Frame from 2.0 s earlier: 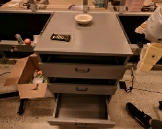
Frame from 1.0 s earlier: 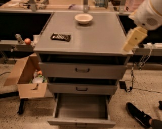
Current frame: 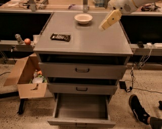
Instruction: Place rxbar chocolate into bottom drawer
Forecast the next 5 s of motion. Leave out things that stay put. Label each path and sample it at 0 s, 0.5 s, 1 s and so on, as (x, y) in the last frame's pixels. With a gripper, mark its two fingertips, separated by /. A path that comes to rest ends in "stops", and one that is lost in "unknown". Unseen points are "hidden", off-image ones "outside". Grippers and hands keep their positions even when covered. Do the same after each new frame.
robot gripper with yellow fingers: (100, 29)/(109, 3) (99, 30)/(109, 4) (90, 34)/(100, 11) (81, 37)/(91, 17) (80, 38)/(89, 18) (74, 38)/(83, 21) (68, 39)/(76, 23) (65, 40)/(72, 24) (62, 41)/(69, 26) (59, 41)/(67, 27) (56, 42)/(65, 28)

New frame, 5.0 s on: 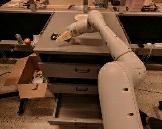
black rxbar chocolate bar: (60, 38) (60, 38) (60, 38) (61, 37) (63, 33) (69, 24) (69, 22) (71, 26) (73, 35) (74, 46) (73, 57)
robot gripper with yellow fingers: (56, 42)/(65, 28) (56, 43)/(65, 29) (55, 43)/(64, 30) (57, 39)/(60, 32) (59, 34)/(62, 30) (65, 25)/(69, 19) (65, 23)/(69, 16) (66, 27)/(69, 20) (69, 37)/(72, 28) (69, 48)/(72, 39) (68, 59)/(71, 50)

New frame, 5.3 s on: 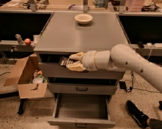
black rxbar chocolate bar: (72, 64) (72, 80) (72, 93) (73, 98) (75, 103) (78, 111) (79, 114) (81, 114) (83, 113) (86, 112) (88, 110)
robot gripper with yellow fingers: (67, 66)/(70, 57) (67, 83)/(71, 74) (67, 96)/(71, 88) (68, 100)/(72, 92) (69, 104)/(73, 97) (74, 112)/(78, 106) (75, 115)/(80, 109) (77, 114)/(82, 109) (80, 113)/(84, 109) (82, 112)/(86, 108) (85, 109)/(89, 106)

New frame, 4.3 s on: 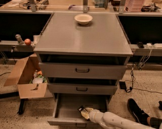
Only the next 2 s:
black rxbar chocolate bar: (85, 113) (87, 111) (90, 109) (90, 107) (90, 107)
robot gripper with yellow fingers: (81, 112)/(86, 109) (84, 110)/(88, 107) (86, 108)/(91, 105) (87, 106)/(91, 104) (86, 105)/(90, 103)

